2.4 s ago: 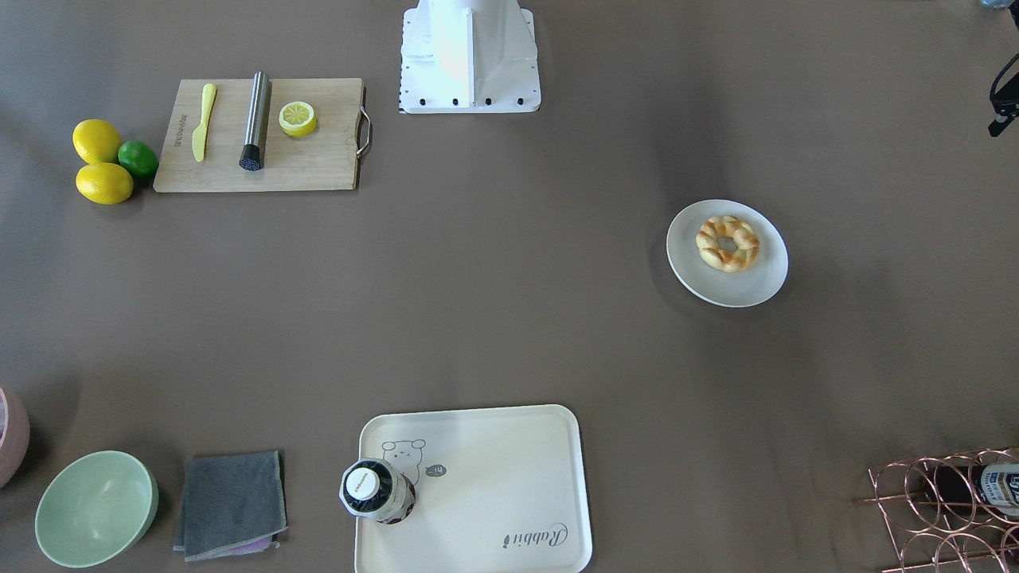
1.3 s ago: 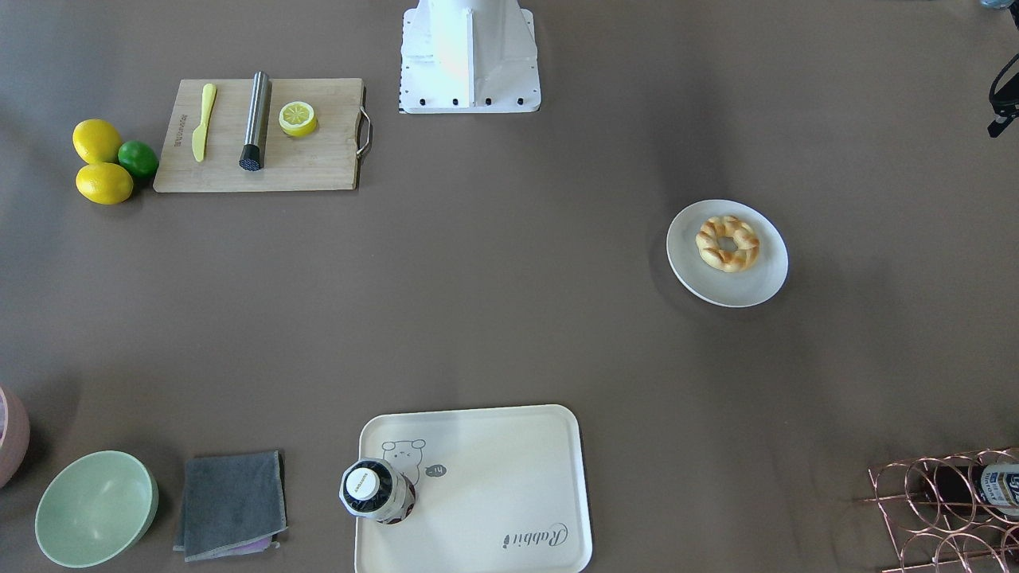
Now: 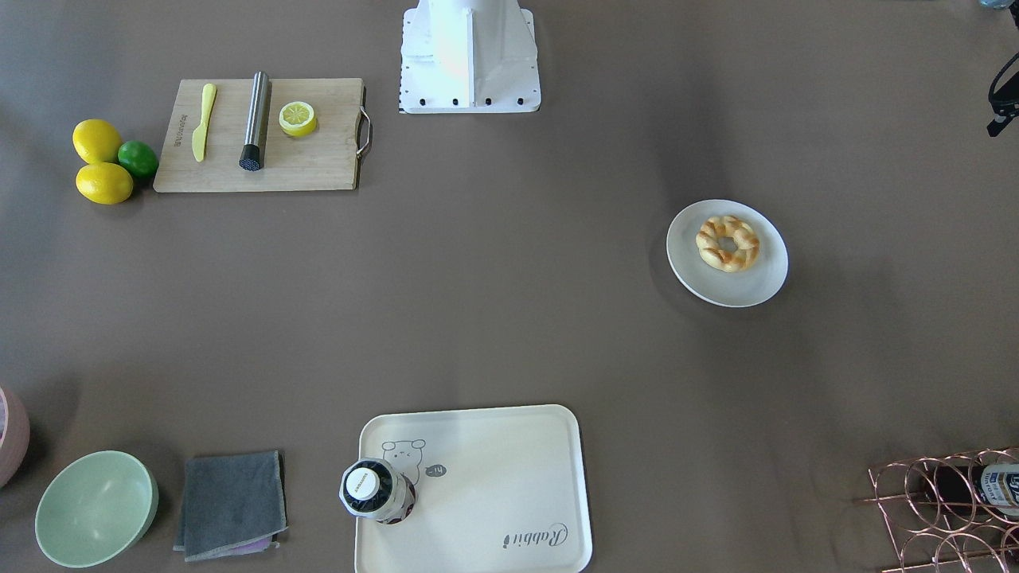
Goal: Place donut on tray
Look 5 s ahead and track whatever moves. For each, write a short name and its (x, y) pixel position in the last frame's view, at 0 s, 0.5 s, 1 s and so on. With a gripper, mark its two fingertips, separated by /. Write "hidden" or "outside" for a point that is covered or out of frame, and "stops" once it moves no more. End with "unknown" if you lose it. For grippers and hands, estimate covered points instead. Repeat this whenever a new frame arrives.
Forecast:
robot's left gripper: outside/(992, 134) outside/(991, 134) (1007, 160)/(955, 155) (924, 211)/(872, 203) (835, 241)/(789, 233) (799, 255)/(763, 250) (793, 259)/(765, 255) (790, 261)/(769, 258) (787, 261)/(768, 259) (784, 260)/(767, 258) (773, 258)/(771, 258)

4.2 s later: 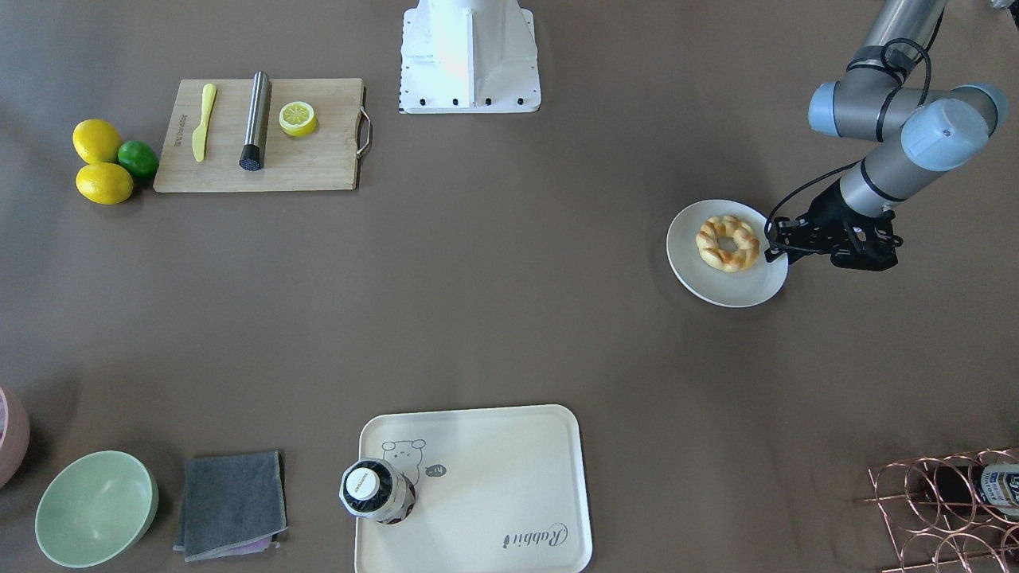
white round plate: (728, 253) (720, 256) (712, 259) (691, 283) (640, 353) (589, 423) (544, 462) (528, 474) (519, 481) (509, 488) (507, 490)
golden twisted donut: (728, 244) (719, 246) (711, 248) (689, 271) (637, 337) (586, 403) (539, 442) (523, 454) (513, 461) (503, 469) (501, 471)
robot's left gripper: (786, 260)/(767, 258) (780, 259)/(768, 258) (771, 257)/(769, 257) (741, 271)/(740, 271) (688, 332)/(686, 332) (652, 382)/(650, 383) (603, 417)/(601, 418) (584, 437)/(583, 439) (557, 432)/(556, 434) (556, 431)/(554, 433) (588, 419)/(561, 441)

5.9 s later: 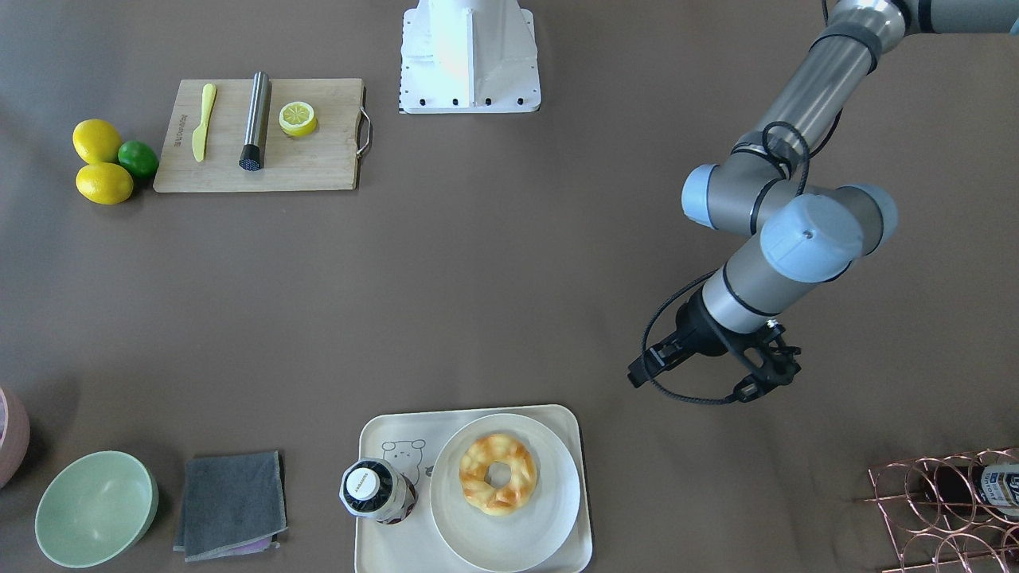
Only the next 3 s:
robot's left gripper: (804, 296)/(754, 301) (938, 239)/(880, 231) (1004, 195)/(948, 183) outside/(969, 175) outside/(982, 168) stops

